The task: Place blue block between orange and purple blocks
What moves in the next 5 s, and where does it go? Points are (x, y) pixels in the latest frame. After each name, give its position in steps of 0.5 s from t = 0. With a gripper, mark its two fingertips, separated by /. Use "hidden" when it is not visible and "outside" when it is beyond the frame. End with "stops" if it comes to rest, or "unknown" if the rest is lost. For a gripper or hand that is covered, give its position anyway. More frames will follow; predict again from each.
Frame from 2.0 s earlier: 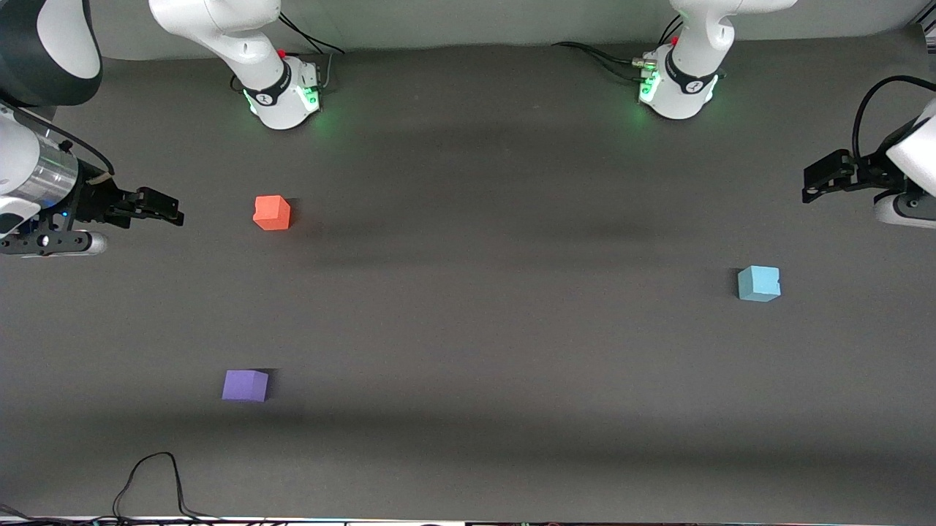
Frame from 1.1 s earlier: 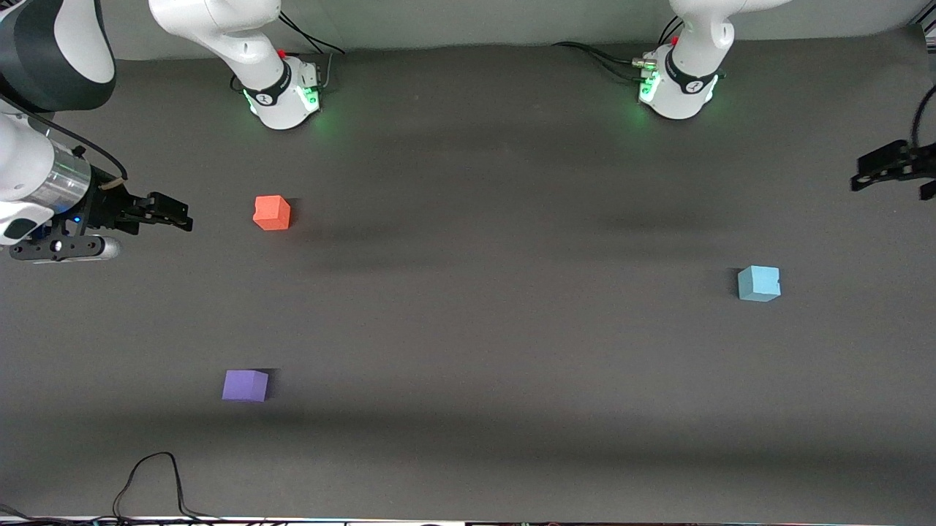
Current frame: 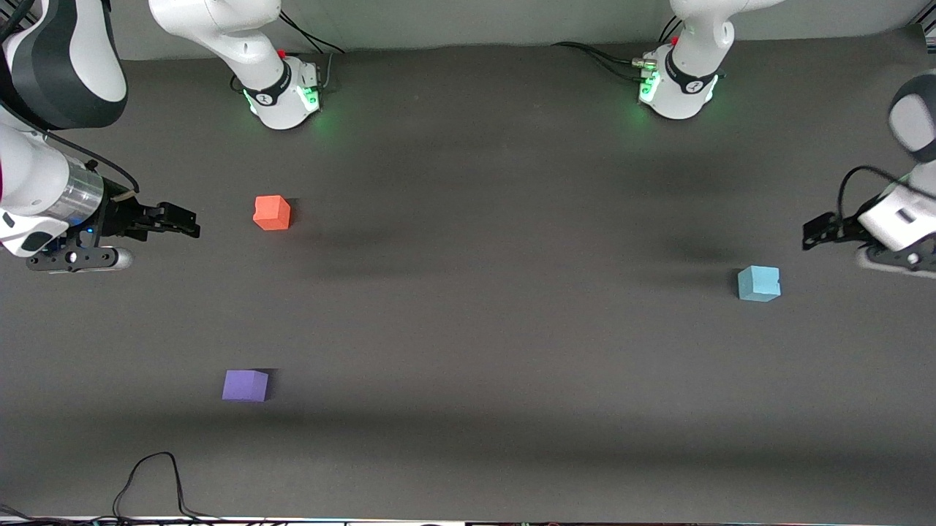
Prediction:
light blue block: (759, 283) (759, 283) (759, 283) (766, 283) (773, 282) (733, 280) (622, 275) (512, 270) (444, 266) stops
robot's left gripper: (807, 247)/(859, 254) (764, 278)/(808, 285) (743, 284)/(784, 291) (743, 282)/(777, 288) (761, 282)/(789, 287) (724, 277)/(757, 279) (518, 260)/(548, 256) (437, 266)/(463, 264) (429, 264)/(454, 263) (422, 269)/(460, 267) (486, 276)/(534, 272)
robot's right gripper: (148, 236)/(196, 233) (148, 237)/(197, 234) (149, 237)/(197, 234) (149, 237)/(197, 234) (148, 238)/(197, 235) (142, 247)/(192, 244) (149, 256)/(199, 252) (139, 264)/(189, 261) (136, 268)/(187, 265) (161, 277)/(212, 272) (185, 255)/(233, 248)

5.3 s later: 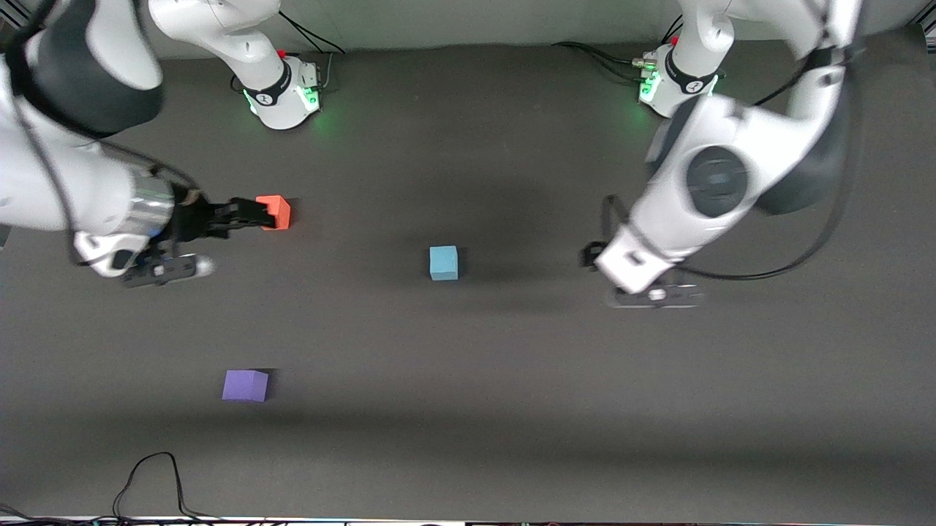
light blue block: (443, 263) (443, 263) (443, 263) (443, 263) (443, 263) (443, 263) (444, 265) (415, 278) (355, 280) (260, 253) (213, 237)
robot's left gripper: (594, 266)/(645, 266) (752, 228)/(809, 230) (798, 209)/(858, 211) (804, 194)/(867, 196) stops
robot's right gripper: (230, 232)/(275, 222) (336, 193)/(385, 190) (392, 207)/(439, 209) (414, 245)/(454, 250) (427, 246)/(465, 249) (422, 264)/(459, 267) (433, 266)/(455, 268) (407, 280)/(432, 282) (338, 295)/(367, 296) (243, 260)/(272, 258) (187, 235)/(212, 232)

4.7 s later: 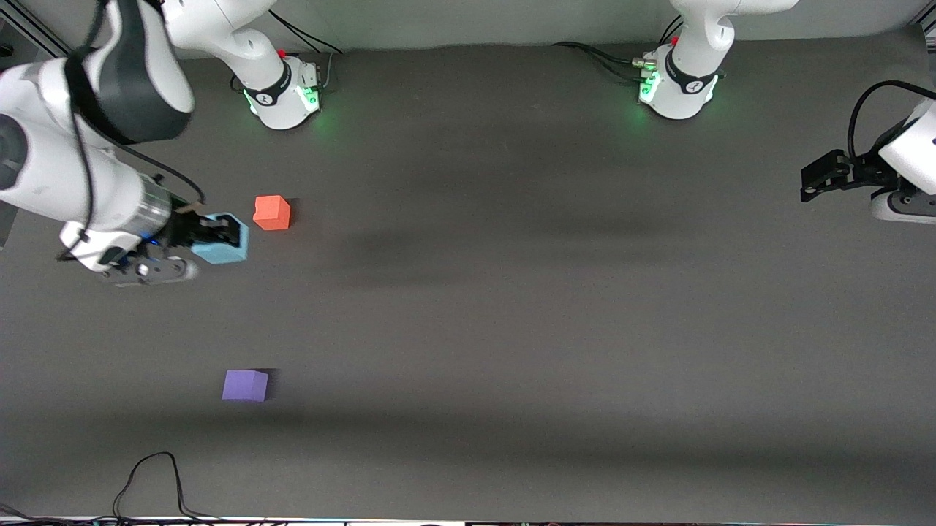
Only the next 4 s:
light blue block: (219, 240) (209, 235) (240, 267) (257, 281) (265, 286) stops
robot's right gripper: (206, 244)/(235, 241) (201, 242)/(224, 239) (230, 271)/(252, 269) (250, 286)/(270, 284) (253, 291)/(277, 289) (225, 292)/(260, 286) (143, 278)/(186, 266) (90, 253)/(141, 241) (87, 222)/(143, 214)

